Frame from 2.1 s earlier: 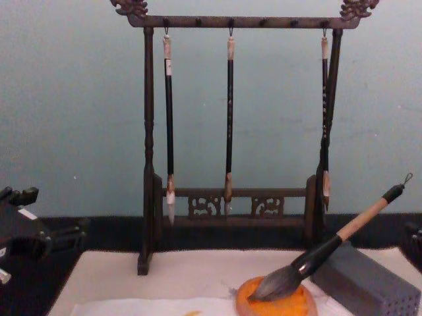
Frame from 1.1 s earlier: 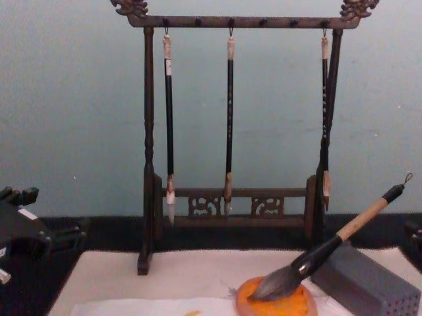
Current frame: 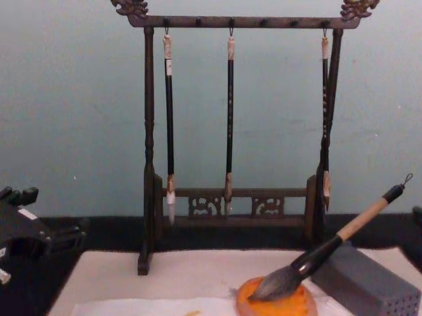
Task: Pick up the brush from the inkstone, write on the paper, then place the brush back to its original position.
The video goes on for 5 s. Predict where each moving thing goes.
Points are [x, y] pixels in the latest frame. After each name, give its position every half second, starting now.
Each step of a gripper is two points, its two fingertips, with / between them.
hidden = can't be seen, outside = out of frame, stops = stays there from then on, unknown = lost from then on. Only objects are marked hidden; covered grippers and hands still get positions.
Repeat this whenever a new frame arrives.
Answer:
robot's right gripper: [416, 210]/outside outside [415, 191]/outside [398, 192]/outside [384, 188]/[409, 219] [370, 188]/[393, 217] [356, 185]/[378, 214] [355, 184]/[377, 213] [357, 187]/[375, 210] [363, 194]/[371, 204] [366, 196]/[370, 202]

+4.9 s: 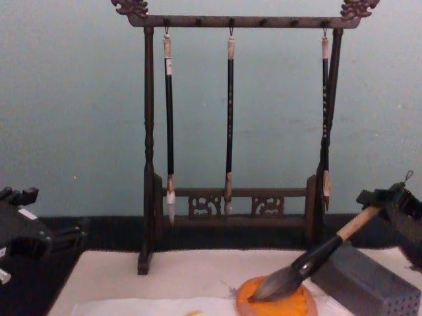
large calligraphy brush: [326, 248] [325, 241] [327, 229] [326, 211] [321, 190] [305, 171] [268, 189] [220, 196] [195, 223] [198, 239] [208, 239]
robot's right gripper: [366, 196]/[370, 202] [361, 184]/[365, 190] [355, 164]/[359, 169] [348, 142]/[353, 145] [332, 113]/[337, 115] [304, 90]/[309, 90] [256, 112]/[262, 109] [203, 118]/[209, 114] [169, 147]/[176, 142] [175, 175]/[182, 170] [193, 167]/[199, 162]

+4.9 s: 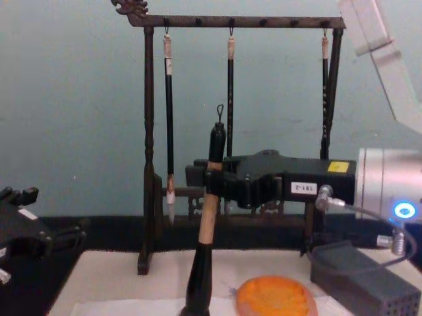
large calligraphy brush: [206, 240] [216, 236] [222, 234] [229, 227] [244, 204] [260, 180] [287, 167] [334, 171] [344, 174] [347, 190] [349, 212]
robot's right gripper: [190, 170]/[196, 164] [202, 166]/[208, 160] [210, 166]/[217, 160] [218, 159]/[224, 153] [202, 141]/[208, 136] [225, 104]/[231, 100] [297, 79]/[303, 79] [346, 88]/[352, 91] [365, 91]/[370, 96] [379, 117]/[382, 124] [384, 151]/[387, 159]

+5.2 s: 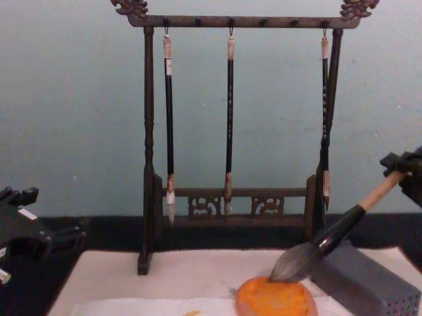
large calligraphy brush: [349, 220] [343, 234] [336, 243] [334, 245] [332, 248] [331, 251] [332, 254] stops
robot's right gripper: [391, 160]/[394, 168] [383, 175]/[386, 182] [377, 185]/[381, 192] [375, 186]/[378, 194] [374, 192]/[377, 200] [375, 199]/[378, 207] [374, 201]/[377, 209] [370, 192]/[378, 215] [368, 184]/[383, 225] [374, 191]/[391, 233] [387, 183]/[414, 224]

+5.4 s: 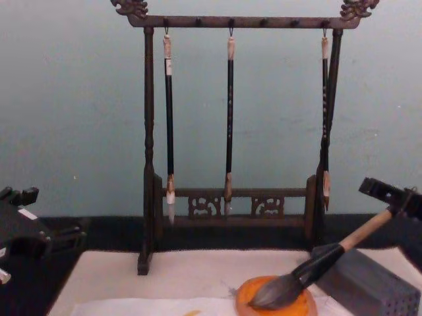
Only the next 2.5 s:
robot's right gripper: [368, 182]/[413, 204] [351, 185]/[401, 185] [341, 178]/[389, 176] stops

